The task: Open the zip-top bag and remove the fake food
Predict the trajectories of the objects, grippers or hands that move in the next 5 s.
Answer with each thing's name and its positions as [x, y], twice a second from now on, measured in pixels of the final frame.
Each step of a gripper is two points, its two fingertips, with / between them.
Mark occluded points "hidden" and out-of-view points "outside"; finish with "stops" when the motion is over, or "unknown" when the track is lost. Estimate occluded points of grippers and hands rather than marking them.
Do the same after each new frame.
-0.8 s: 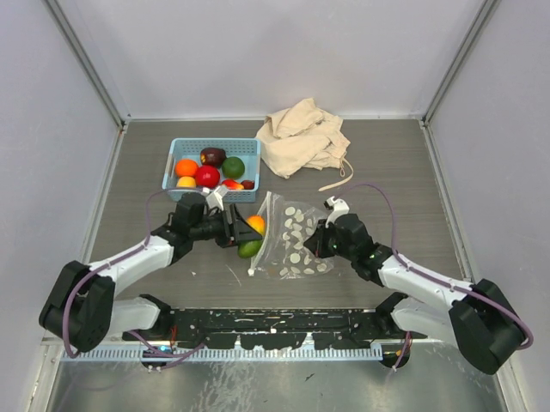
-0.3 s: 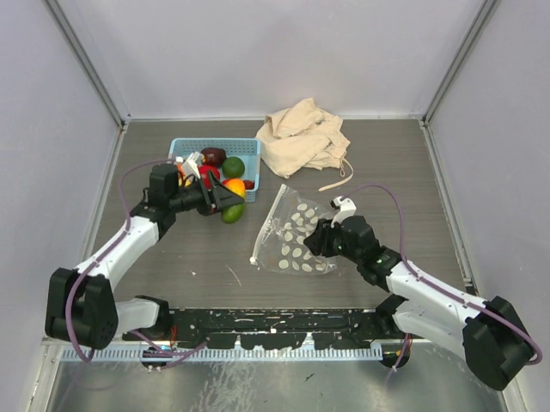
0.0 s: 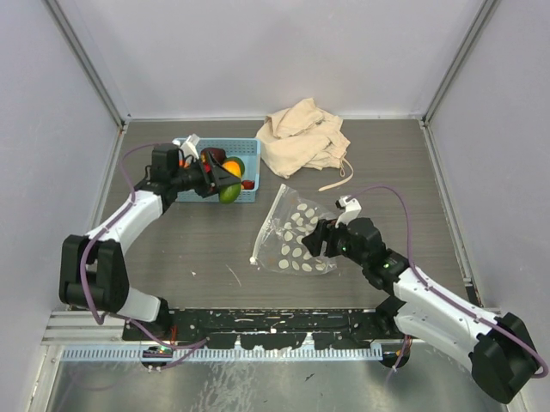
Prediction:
green and orange fake mango: [230, 182] [239, 176] stops
robot's left gripper: [229, 188]/[239, 181] [235, 179]/[249, 173] [227, 171]/[254, 165] [201, 169]/[225, 163] [205, 195]/[226, 193] [192, 190]/[216, 191] [188, 185]/[212, 188] [188, 186]/[211, 189] [191, 189]/[214, 191] [201, 191]/[221, 192] [205, 192]/[224, 192]
robot's right gripper: [303, 239]/[321, 236] [303, 240]/[323, 235] [304, 240]/[323, 235] [305, 235]/[326, 228] [316, 227]/[342, 215] [325, 188]/[358, 179] [322, 175]/[357, 164] [325, 175]/[359, 166] [326, 174]/[360, 167] stops

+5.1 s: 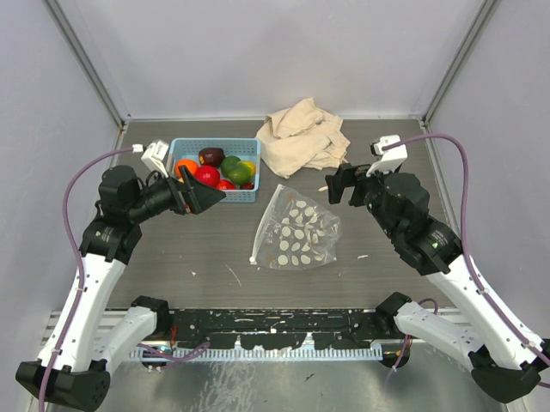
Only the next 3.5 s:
robot's right gripper: [328, 176]/[363, 170] [330, 176]/[365, 171] [332, 178]/[367, 173] [335, 178]/[370, 173] [333, 179]/[369, 174] [340, 180]/[376, 176] [343, 183]/[380, 179] [346, 183]/[383, 180]

